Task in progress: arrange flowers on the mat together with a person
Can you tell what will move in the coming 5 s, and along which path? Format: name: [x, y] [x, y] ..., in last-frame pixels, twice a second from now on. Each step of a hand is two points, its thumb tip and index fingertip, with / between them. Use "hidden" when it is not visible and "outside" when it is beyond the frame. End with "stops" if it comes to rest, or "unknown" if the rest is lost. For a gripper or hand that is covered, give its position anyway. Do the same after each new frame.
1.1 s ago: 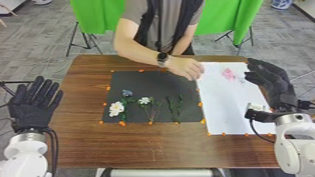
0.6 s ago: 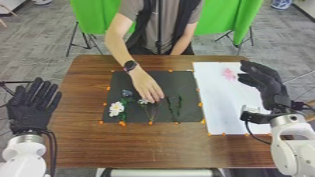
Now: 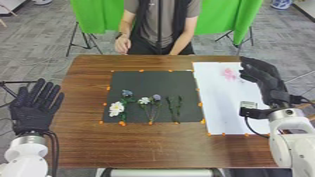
pale blue flower head: [242, 80] [242, 80] [242, 80] [242, 80] [238, 79] hidden hidden hidden [167, 88] [171, 95] [172, 96]
left robot hand: [23, 88]/[41, 79] [25, 88]/[43, 80] [29, 90]/[47, 82] [29, 90]/[48, 82] [31, 92]/[50, 83] [33, 92]/[52, 84] stops
right robot hand: [247, 65]/[240, 57] [247, 77]/[257, 60] [241, 81]/[250, 68] [235, 89]/[241, 76] [234, 85]/[237, 74] [243, 75]/[247, 66] [227, 74]/[229, 70] [197, 81]/[198, 76] [167, 89]/[165, 84] [171, 97]/[168, 92] [172, 99]/[169, 94]

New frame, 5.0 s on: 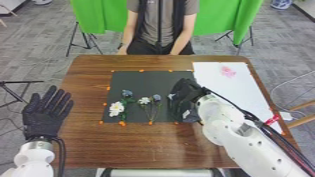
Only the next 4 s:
pink flower head: [228, 72] [228, 72] [228, 72] [228, 72] [228, 72] [222, 73] [209, 84] [191, 102] [184, 109]
left robot hand: [35, 94]/[54, 86] [35, 94]/[54, 87] [25, 92]/[43, 84] [8, 86]/[30, 79] [2, 84]/[24, 76] [1, 85]/[21, 75] [1, 84]/[21, 73] [3, 82]/[24, 71] [6, 80]/[28, 70]
right robot hand: [172, 99]/[169, 94] [177, 92]/[178, 85] [219, 70]/[216, 52] [251, 58]/[231, 49] [265, 55]/[237, 52] [265, 56]/[237, 54] [264, 59]/[236, 57] [262, 63]/[236, 61] [261, 67]/[236, 65]
human hand with wristwatch: outside outside outside [138, 39]/[138, 45] [205, 61]/[207, 66] [213, 68]/[217, 71] [192, 58]/[195, 62] [152, 38]/[151, 44] outside

